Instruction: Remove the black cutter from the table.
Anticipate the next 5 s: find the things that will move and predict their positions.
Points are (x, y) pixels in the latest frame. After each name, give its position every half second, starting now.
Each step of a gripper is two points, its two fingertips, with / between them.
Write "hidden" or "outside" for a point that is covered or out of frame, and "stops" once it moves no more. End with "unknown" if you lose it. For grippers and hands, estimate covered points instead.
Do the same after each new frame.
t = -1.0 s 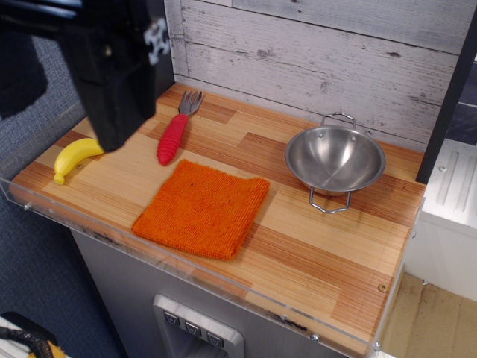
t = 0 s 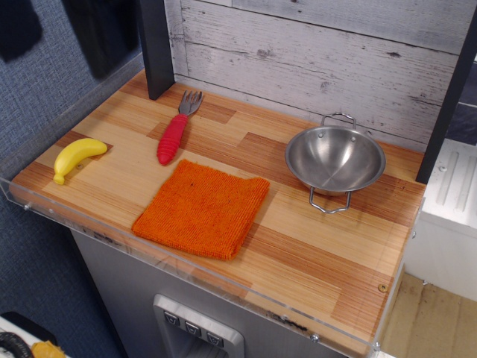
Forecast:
black robot gripper: (17, 53)/(104, 73) (43, 26)/(104, 43) (52, 51)/(102, 64) (52, 73)/(90, 77) (38, 57)/(94, 60) (28, 28)/(95, 32) (35, 18)/(98, 25) (52, 23)/(106, 36) (60, 26)/(110, 42) stops

